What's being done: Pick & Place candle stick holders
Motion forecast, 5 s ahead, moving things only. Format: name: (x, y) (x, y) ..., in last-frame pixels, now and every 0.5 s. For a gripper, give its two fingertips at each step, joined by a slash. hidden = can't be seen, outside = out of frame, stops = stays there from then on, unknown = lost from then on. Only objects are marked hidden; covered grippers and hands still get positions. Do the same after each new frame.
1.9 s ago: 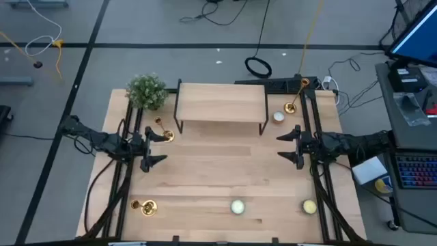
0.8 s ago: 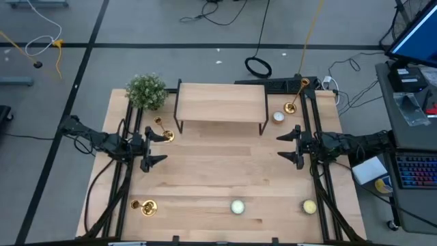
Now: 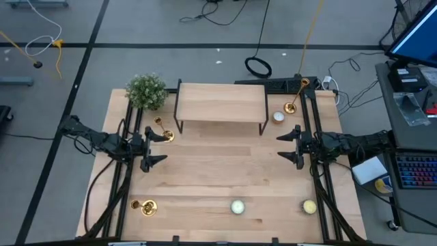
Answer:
robot's right gripper: (277, 152)/(277, 139) (277, 151)/(276, 140) (286, 137)/(282, 128) (300, 117)/(298, 108) (302, 96)/(309, 89) (307, 80)/(325, 79) (302, 81)/(321, 78) (301, 82)/(320, 79) (304, 85)/(322, 85) (298, 93)/(313, 94) (291, 96)/(306, 94)

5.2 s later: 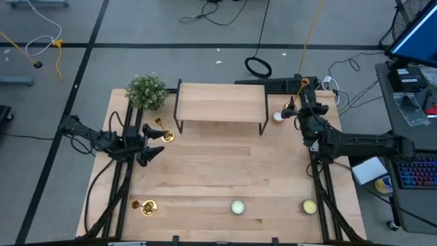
tall gold candlestick holder: (296, 96) (296, 96) (296, 96) (296, 96) (296, 96) (296, 96) (296, 96) (295, 96) (294, 93) (298, 82) (298, 70)
robot's right gripper: (292, 95)/(308, 94) (295, 90)/(309, 90) (294, 88)/(309, 89) (294, 84)/(308, 86) (295, 82)/(308, 83) (295, 81)/(306, 81) (296, 81)/(306, 81) (298, 81)/(304, 81) (301, 78)/(305, 79) (307, 71)/(311, 71) (306, 56)/(311, 56)

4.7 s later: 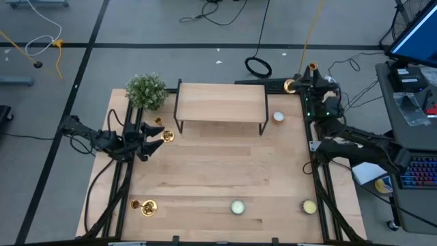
tall gold candlestick holder: (300, 77) (296, 66) (274, 63) (247, 65) (231, 70) (224, 82) (220, 95) (220, 112) (221, 119) stops
robot's left gripper: (165, 129)/(164, 141) (164, 128)/(161, 138) (163, 126)/(160, 133) (159, 120)/(158, 127) (158, 119)/(156, 125) (157, 108)/(161, 118) (177, 95)/(190, 108) (206, 91)/(219, 107) (212, 93)/(223, 107) (215, 93)/(224, 107) (220, 98)/(224, 105)
robot's right gripper: (308, 64)/(313, 64) (304, 53)/(309, 52) (284, 50)/(289, 48) (250, 48)/(254, 45) (235, 52)/(238, 49) (226, 62)/(228, 59) (219, 81)/(220, 77) (216, 98)/(216, 94) (216, 104)/(216, 100) stops

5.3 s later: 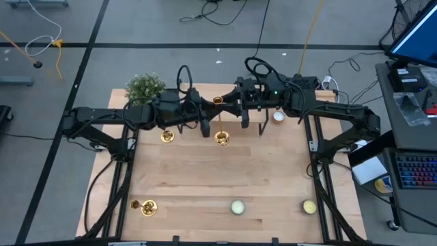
tall gold candlestick holder: (220, 120) (220, 120) (218, 120) (216, 116) (206, 96) (190, 74) stops
robot's left gripper: (222, 102)/(224, 104) (223, 103)/(224, 104) (222, 103)/(223, 104) (220, 99)/(220, 101) (206, 78)/(207, 79) (191, 57)/(193, 58) (187, 56)/(189, 57) stops
robot's right gripper: (215, 108)/(215, 104) (216, 109)/(215, 104) (215, 107)/(215, 99) (218, 106)/(218, 95) (228, 100)/(230, 88) (230, 100)/(232, 88) stops

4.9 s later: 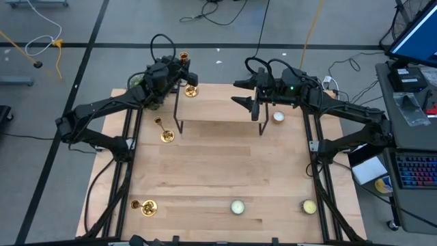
robot's left gripper: (186, 58)/(190, 59) (185, 57)/(188, 59) (185, 58)/(189, 59) (182, 57)/(193, 61) (179, 54)/(191, 60) (172, 51)/(185, 57) (166, 84)/(175, 94) (159, 106)/(168, 113) (148, 113)/(159, 117) stops

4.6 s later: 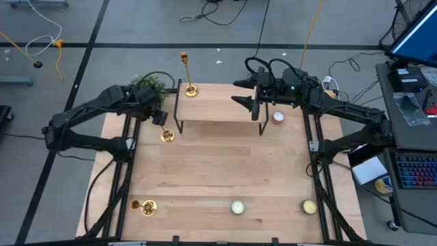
short gold candlestick holder: (164, 131) (164, 131) (164, 131) (164, 131) (164, 130) (164, 129) (161, 129) (156, 130) (159, 134) (168, 142) (178, 133)
robot's left gripper: (149, 115)/(160, 118) (145, 115)/(157, 119) (148, 116)/(159, 120) (152, 117)/(158, 119) (155, 118)/(156, 118) (156, 119)/(156, 119) (155, 122)/(156, 122) (154, 122)/(155, 122) (157, 127)/(157, 127) (162, 130)/(162, 130) (169, 121)/(169, 121)

